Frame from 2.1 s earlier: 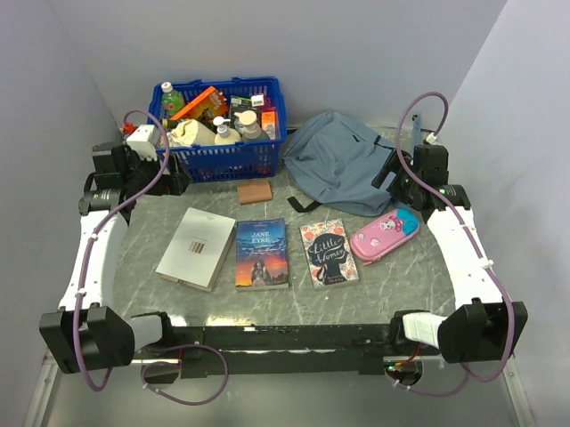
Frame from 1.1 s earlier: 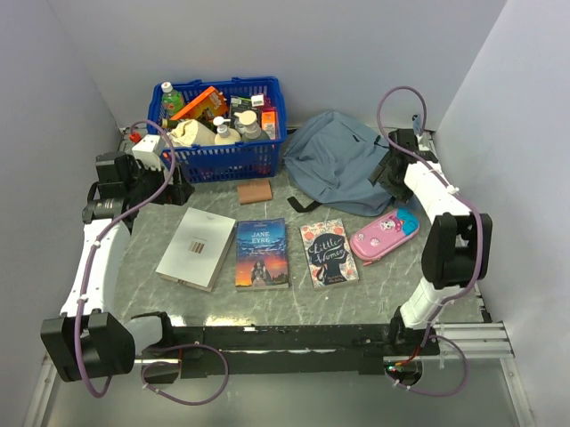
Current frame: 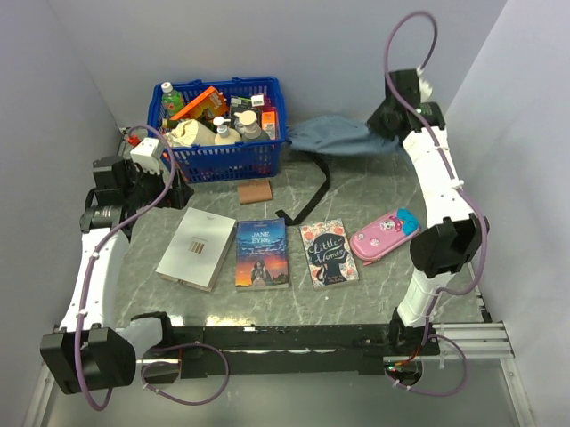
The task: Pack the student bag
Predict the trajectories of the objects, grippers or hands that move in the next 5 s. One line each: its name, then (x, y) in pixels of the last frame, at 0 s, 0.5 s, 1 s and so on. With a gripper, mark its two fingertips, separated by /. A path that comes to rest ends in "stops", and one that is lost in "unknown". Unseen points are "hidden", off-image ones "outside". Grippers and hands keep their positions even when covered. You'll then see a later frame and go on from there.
blue backpack: (345, 137) (322, 152) (280, 169) (273, 246) (278, 253) (278, 253) (278, 253) (277, 253) (276, 254) (273, 264) (275, 270)
robot's left gripper: (165, 185)/(192, 191) (164, 187)/(192, 194) (155, 190)/(185, 193) (161, 182)/(190, 188) (218, 191)/(240, 209) (215, 190)/(239, 202) (202, 204)/(227, 211) (210, 217)/(223, 221) (218, 220)/(218, 221) (212, 221)/(216, 224) (234, 210)/(245, 234)
robot's right gripper: (371, 129)/(371, 129) (353, 100)/(353, 100) (294, 121)/(294, 121) (325, 257)/(335, 256) (340, 239)/(369, 240) (288, 238)/(314, 233) (270, 231)/(290, 226) (272, 231)/(284, 229) (285, 233)/(285, 233) (288, 241)/(288, 241) (282, 248)/(282, 248)

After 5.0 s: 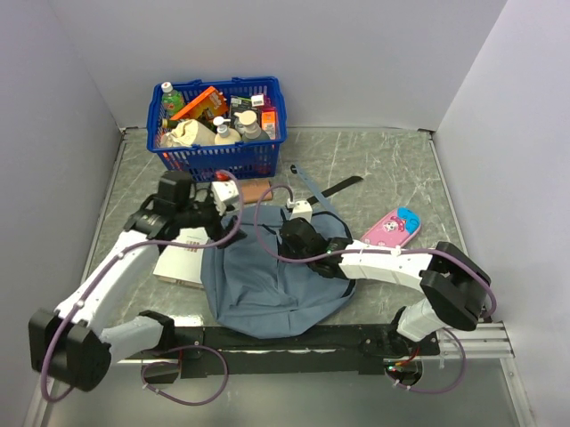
blue backpack: (275, 270) (276, 276) (276, 277) (276, 278) (277, 278) (278, 279) (279, 280) (280, 281) (281, 282) (283, 287) (284, 288)
robot's left gripper: (234, 210)/(245, 234) (255, 225)/(262, 249) (265, 219)/(269, 244) (266, 228)/(267, 241) (268, 241)/(268, 241) (265, 235)/(264, 246) (267, 233)/(267, 241) (265, 241)/(264, 247) (269, 237)/(269, 237) (266, 252)/(266, 252) (268, 257)/(268, 257)
robot's right gripper: (282, 248)/(282, 248) (282, 253)/(282, 253) (282, 254)/(282, 254) (282, 253)/(282, 253) (281, 254)/(281, 254) (284, 255)/(284, 255) (284, 254)/(284, 254) (284, 254)/(284, 254) (285, 254)/(288, 254) (288, 223)/(312, 225) (276, 217)/(298, 214)

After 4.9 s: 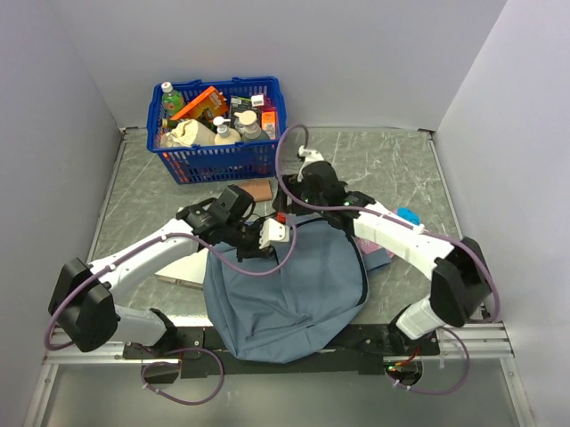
robot's left gripper: (269, 257)/(269, 257) (264, 260)/(264, 260) (264, 259)/(264, 259) (264, 259)/(264, 259) (271, 272)/(271, 272) (272, 277)/(272, 277) (271, 277)/(271, 277) (270, 277)/(270, 277) (272, 277)/(272, 277) (275, 305)/(275, 305) (272, 294)/(272, 297)
robot's right gripper: (274, 205)/(297, 202) (282, 234)/(299, 231) (273, 247)/(289, 244) (274, 245)/(274, 245) (274, 232)/(274, 232) (274, 243)/(292, 241) (267, 256)/(282, 253) (275, 254)/(275, 254) (274, 245)/(274, 245) (280, 230)/(280, 230) (282, 233)/(289, 233)

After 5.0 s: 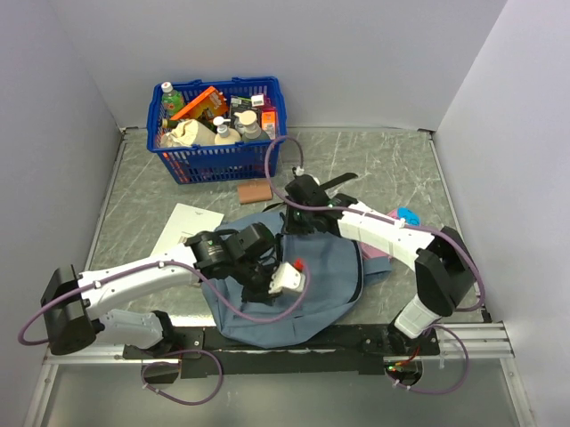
blue backpack: (285, 280) (283, 280) (282, 280) (282, 280) (282, 281) (282, 281) (282, 273) (258, 258) (250, 266) stops
robot's left gripper: (273, 301)/(273, 304) (270, 263)/(272, 268) (270, 258)/(276, 267) (273, 251)/(286, 268) (270, 245)/(281, 261) (273, 251)/(273, 251) (280, 237)/(280, 237) (264, 211)/(264, 211) (248, 218)/(252, 226) (245, 241)/(256, 260) (244, 239)/(256, 258)
robot's right gripper: (283, 231)/(285, 231) (281, 235)/(295, 236) (294, 254)/(301, 254) (298, 257)/(303, 257) (298, 261)/(301, 261) (299, 260)/(302, 260) (301, 257)/(303, 257) (273, 264)/(275, 264) (264, 270)/(270, 270) (291, 247)/(298, 249) (300, 244)/(308, 247)

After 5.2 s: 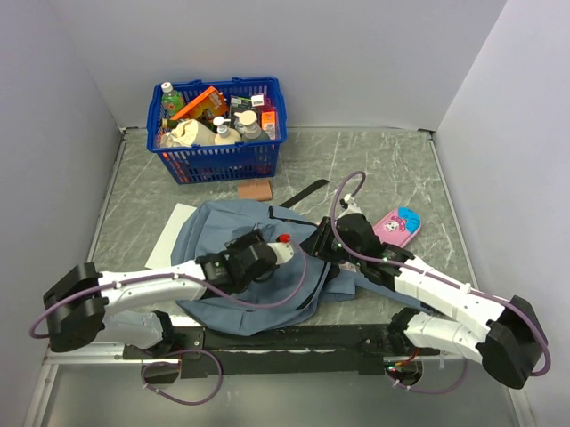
blue backpack: (249, 266) (246, 262) (240, 250) (240, 260) (237, 273) (235, 274) (235, 273) (242, 277) (244, 281) (244, 281) (247, 278)
robot's left gripper: (241, 239)/(251, 257) (225, 242)/(228, 248) (218, 223)/(218, 223) (221, 230)/(221, 230) (226, 243)/(226, 243) (229, 246)/(229, 246) (230, 251)/(230, 251) (230, 244)/(236, 261) (228, 235)/(240, 262) (224, 235)/(239, 259) (229, 231)/(245, 255)
robot's right gripper: (300, 245)/(308, 248) (299, 248)/(307, 250) (299, 252)/(307, 254) (261, 222)/(276, 220) (246, 241)/(264, 222) (241, 248)/(256, 226) (239, 241)/(250, 227) (252, 234)/(257, 229) (251, 243)/(251, 243) (243, 244)/(243, 244) (242, 237)/(242, 237)

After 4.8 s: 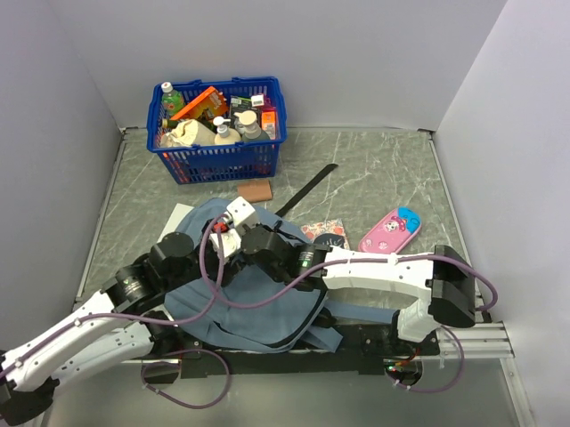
blue backpack: (246, 278) (250, 277) (254, 274) (256, 268) (257, 266) (251, 265) (241, 267) (239, 274) (238, 279) stops
robot's left gripper: (233, 237)/(248, 261) (224, 228)/(240, 249) (227, 227)/(240, 244) (235, 225)/(240, 232) (242, 229)/(245, 233) (227, 233)/(229, 234) (215, 233)/(216, 234) (212, 271)/(213, 271) stops
robot's right gripper: (239, 236)/(239, 236) (247, 241)/(247, 241) (252, 239)/(252, 239) (258, 229)/(258, 229) (264, 234)/(264, 234) (259, 229)/(274, 223) (288, 184)/(312, 184) (260, 182)/(285, 182) (242, 194)/(268, 189) (246, 190)/(273, 184) (247, 217)/(272, 208)

